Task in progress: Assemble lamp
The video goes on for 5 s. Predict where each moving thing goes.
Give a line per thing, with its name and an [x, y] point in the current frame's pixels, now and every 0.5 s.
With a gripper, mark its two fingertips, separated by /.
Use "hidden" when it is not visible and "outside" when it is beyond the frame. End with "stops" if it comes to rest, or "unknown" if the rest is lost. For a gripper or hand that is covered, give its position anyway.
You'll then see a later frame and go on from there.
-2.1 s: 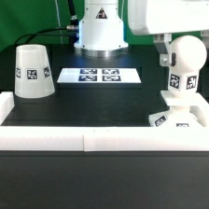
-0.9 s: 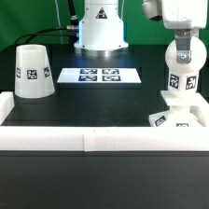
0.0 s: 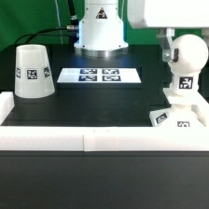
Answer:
white lamp bulb: [188, 66] [184, 66] [181, 67] [181, 67] [184, 68] [185, 69] stops
gripper: [174, 60]/[202, 59] [163, 61]/[201, 60] [161, 63]/[200, 62] [163, 64]/[197, 63] [160, 64]/[203, 63] [161, 66]/[207, 62] [168, 67]/[207, 61] [174, 67]/[202, 62] [179, 67]/[194, 63] [179, 67]/[193, 64] [174, 67]/[199, 64]

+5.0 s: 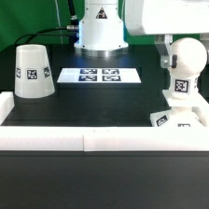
gripper: [174, 67]/[199, 64] [168, 68]/[205, 66] [168, 69]/[207, 67] [172, 70]/[207, 68] [164, 70]/outside [160, 70]/[207, 66] [174, 70]/[207, 66] [180, 68]/[194, 64] [186, 68]/[184, 63] [185, 68]/[181, 64] [179, 68]/[185, 64]

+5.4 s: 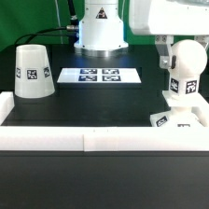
gripper: [171, 67]/[193, 65] [165, 66]/[200, 65] [164, 67]/[203, 67] [167, 68]/[205, 70] [162, 68]/[207, 69] [163, 67]/[207, 66] [166, 69]/[201, 67] [176, 68]/[193, 64] [190, 67]/[189, 61] [188, 70]/[180, 65] [187, 70]/[181, 65]

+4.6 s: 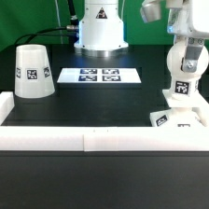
white lamp bulb: [187, 71] [186, 70] [186, 69] [185, 68] [184, 68] [179, 67] [175, 67] stops
white lamp base: [180, 115] [180, 115] [178, 114] [179, 113] [178, 112] [174, 112] [170, 112] stops
gripper: [188, 70]/[180, 65] [185, 69]/[181, 65] [175, 69]/[189, 66] [169, 67]/[195, 66] [164, 66]/[199, 67] [158, 67]/[198, 69] [160, 65]/[207, 67] [162, 49]/[207, 51] [118, 19]/[167, 21] [64, 18]/[113, 19] [65, 18]/[114, 19]

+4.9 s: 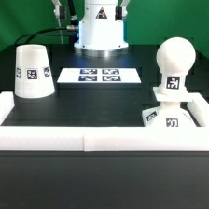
gripper: [65, 18]/[114, 19] [65, 18]/[112, 19] [50, 23]/[90, 22] [48, 25]/[88, 24] [45, 30]/[81, 29] [28, 36]/[63, 35] [29, 42]/[63, 42] [28, 49]/[62, 49] [30, 52]/[61, 52] [42, 53]/[49, 53] [44, 52]/[46, 52]

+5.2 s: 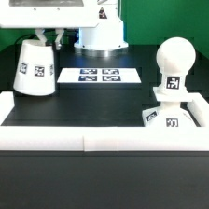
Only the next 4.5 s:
white lamp shade: [36, 69] [47, 54] [51, 49] [72, 37] [91, 28] [105, 21] [130, 11] [155, 8] [165, 10] [173, 15]
gripper: [48, 50]/[50, 50] [65, 33]/[67, 33] [64, 25]/[66, 25] [85, 13]/[88, 13] outside outside outside outside outside outside

